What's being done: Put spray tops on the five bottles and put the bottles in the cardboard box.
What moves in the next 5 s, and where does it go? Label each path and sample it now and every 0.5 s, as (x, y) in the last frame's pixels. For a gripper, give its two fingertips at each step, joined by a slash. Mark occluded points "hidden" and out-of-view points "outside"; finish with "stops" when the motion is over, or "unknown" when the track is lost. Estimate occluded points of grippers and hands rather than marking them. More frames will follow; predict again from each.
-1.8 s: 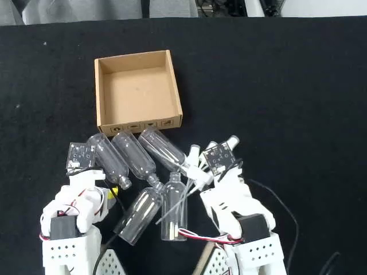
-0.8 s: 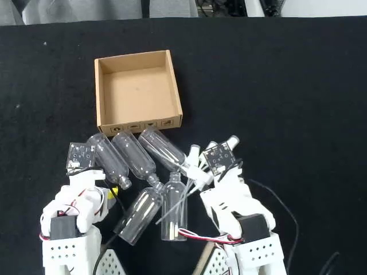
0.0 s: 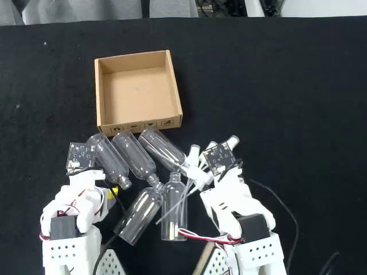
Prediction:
right gripper: (211, 184)/(218, 181) (211, 184)/(218, 181) (211, 184)/(218, 181) (211, 184)/(218, 181) (211, 184)/(218, 181) (215, 176)/(223, 172) (219, 165)/(229, 161) (224, 155)/(235, 150) (235, 145)/(246, 140) (241, 142)/(255, 138) (241, 134)/(254, 129)

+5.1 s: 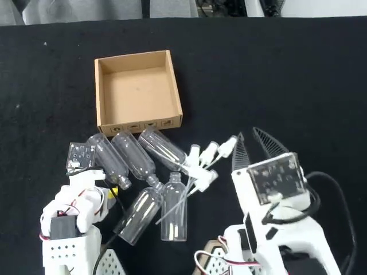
right gripper: (240, 132)/(253, 127) (202, 150)/(214, 142) (185, 165)/(198, 156) (173, 187)/(188, 179) (166, 203)/(185, 195) (162, 208)/(186, 201) (160, 206)/(187, 201) (160, 208)/(188, 204) (158, 211)/(186, 208) (157, 211)/(184, 207) (163, 213)/(187, 202)

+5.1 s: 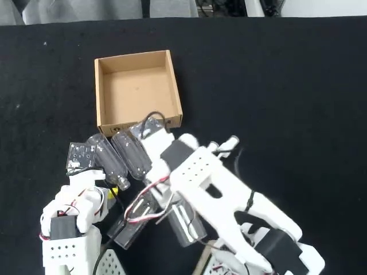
clear plastic bottle: (179, 213) (201, 194) (224, 187) (246, 184) (250, 184) (250, 185) (250, 186) (251, 186) (251, 187) (251, 190) (252, 191)
right gripper: (165, 213)/(188, 201) (187, 196)/(210, 183) (210, 186)/(233, 173) (228, 178)/(252, 166) (232, 178)/(256, 165) (233, 180)/(256, 167) (233, 181)/(257, 168) (234, 182)/(258, 170) (234, 182)/(259, 170) (234, 186)/(259, 174) (235, 187)/(259, 175)

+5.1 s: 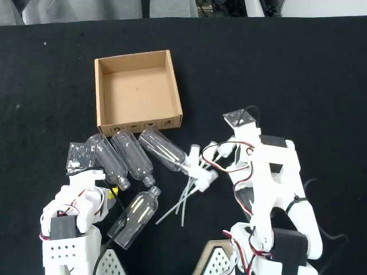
clear plastic bottle: (252, 191) (253, 188) (254, 186) (256, 184) (257, 178) (248, 159) (243, 148) (244, 145) (253, 143) (264, 144) (270, 144)
left gripper: (117, 188)/(109, 187) (117, 188)/(109, 187) (117, 188)/(109, 187) (117, 188)/(109, 187) (117, 188)/(109, 187) (117, 188)/(109, 187) (113, 185)/(105, 184) (106, 180)/(98, 180) (102, 178)/(93, 178) (96, 160)/(85, 163) (112, 152)/(82, 157)
right gripper: (235, 187)/(259, 175) (234, 182)/(259, 170) (234, 177)/(259, 165) (236, 175)/(262, 165) (238, 169)/(268, 163) (229, 149)/(261, 146) (224, 139)/(257, 137) (226, 137)/(260, 137) (236, 135)/(270, 138) (248, 135)/(281, 140) (254, 133)/(286, 142)

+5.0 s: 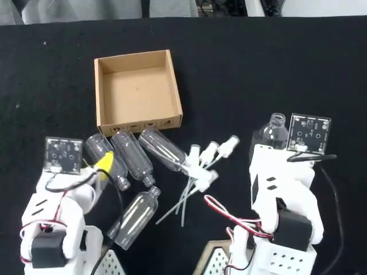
clear plastic bottle: (270, 144) (279, 144) (288, 144) (293, 145) (298, 146) stops
clear plastic bottle: (108, 161) (108, 161) (108, 161) (108, 161) (108, 161) (108, 161) (108, 161) (102, 165) (87, 176) (90, 174) (90, 174)
clear plastic bottle: (134, 157) (134, 157) (134, 157) (134, 157) (134, 157) (134, 157) (134, 157) (129, 161) (117, 170) (120, 168) (120, 168)
clear plastic bottle: (165, 151) (165, 151) (165, 151) (165, 151) (165, 151) (165, 151) (165, 151) (161, 152) (154, 156) stops
white spray top: (190, 175) (190, 175) (190, 175) (190, 175) (190, 175) (190, 175) (190, 175) (187, 173) (180, 168) stops
left gripper: (112, 152)/(82, 157) (135, 159)/(110, 158) (158, 166)/(138, 159) (172, 175)/(154, 163) (186, 184)/(171, 167) (198, 188)/(185, 168) (204, 184)/(191, 167) (203, 179)/(193, 165) (195, 168)/(189, 160) (200, 166)/(190, 156) (200, 165)/(187, 154)
right gripper: (254, 133)/(286, 142) (265, 132)/(296, 143) (275, 131)/(306, 144) (280, 131)/(310, 145) (285, 132)/(314, 146) stops

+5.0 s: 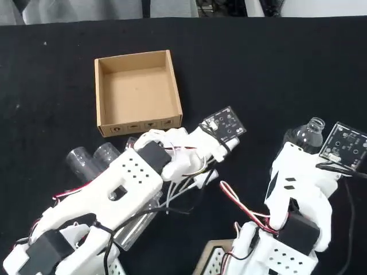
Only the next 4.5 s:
clear plastic bottle: (90, 174) (90, 174) (90, 174) (90, 174) (90, 174) (90, 174) (86, 177) (81, 181) stops
clear plastic bottle: (120, 168) (120, 168) (120, 168) (120, 168) (120, 169) (119, 169) (115, 172) (110, 176) stops
clear plastic bottle: (154, 155) (154, 155) (154, 155) (154, 155) (153, 155) (153, 155) (149, 156) (146, 158) stops
left gripper: (200, 165)/(187, 154) (201, 167)/(189, 152) (203, 167)/(190, 151) (204, 166)/(192, 151) (203, 167)/(192, 152) (201, 167)/(193, 154) (199, 164)/(192, 154) (198, 161)/(192, 154) (198, 159)/(192, 152) (198, 154)/(192, 147)

